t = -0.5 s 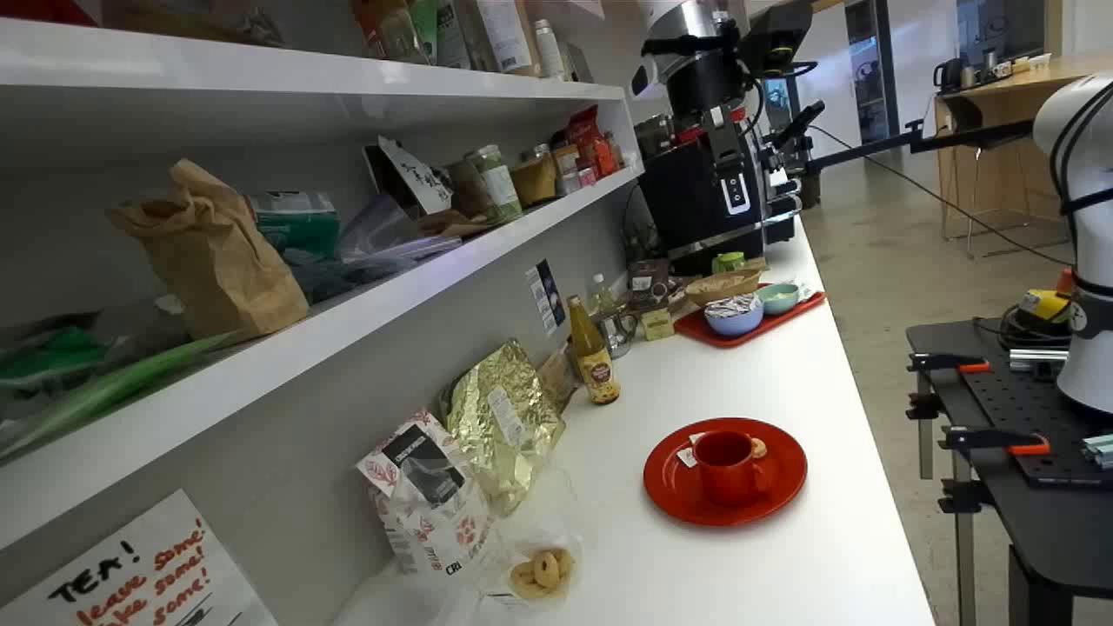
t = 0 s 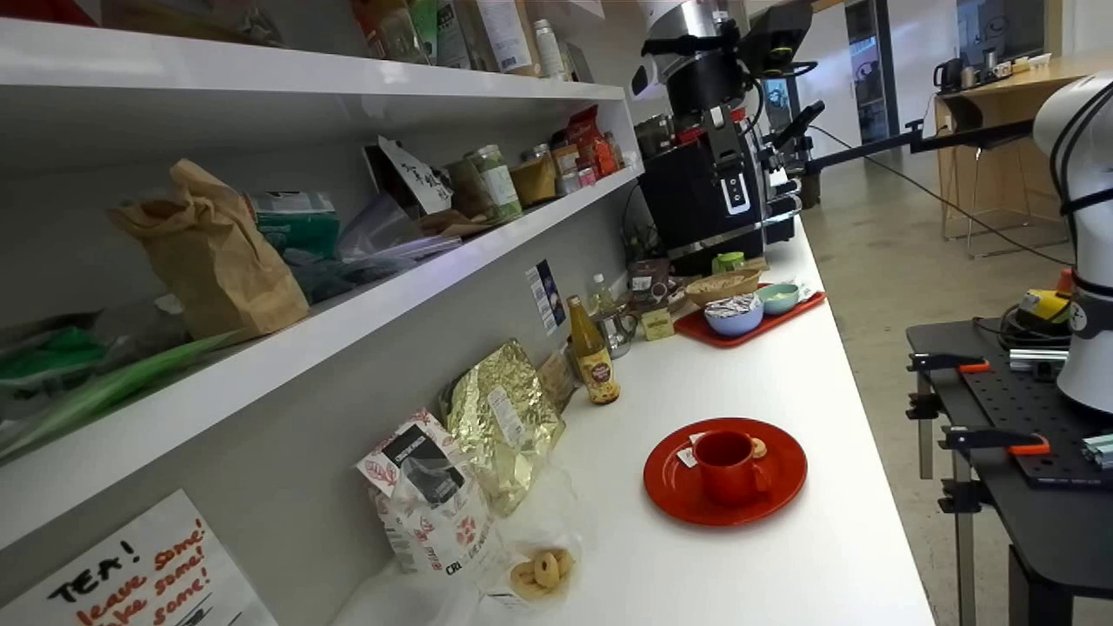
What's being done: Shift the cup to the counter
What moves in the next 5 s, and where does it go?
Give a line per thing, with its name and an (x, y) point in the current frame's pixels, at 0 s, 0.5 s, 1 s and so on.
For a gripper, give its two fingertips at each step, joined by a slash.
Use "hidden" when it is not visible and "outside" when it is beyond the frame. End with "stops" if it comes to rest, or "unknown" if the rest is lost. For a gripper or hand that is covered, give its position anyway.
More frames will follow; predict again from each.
gripper: (732, 216)/(737, 215) (723, 231)/(721, 236) (707, 282)/(690, 301) (733, 334)/(711, 364) (759, 360)/(734, 394) (756, 380)/(721, 409) (758, 389)/(716, 415) (765, 397)/(722, 423) (775, 408)/(734, 437) (780, 414)/(738, 444) (775, 425)/(739, 451)

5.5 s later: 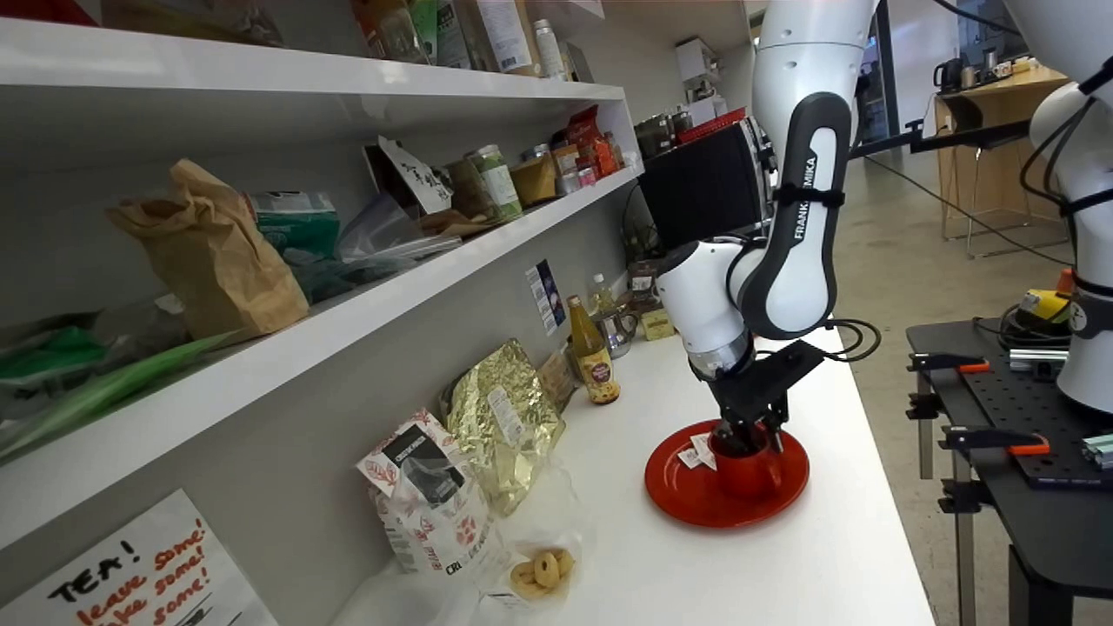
red cup: (744, 463) (749, 471) (726, 454) (709, 421) (717, 389) (728, 366) (751, 379) (758, 382) (763, 388) (768, 394) (770, 401)
gripper: (775, 450)/(762, 461) (767, 456)/(765, 459) (743, 443)/(740, 445) (720, 409)/(717, 411) (725, 375)/(723, 376) (749, 359)/(746, 360) (771, 371)/(769, 372) (781, 375)/(779, 376) (783, 380)/(781, 382) (791, 387)/(788, 388) (796, 386)/(787, 390)

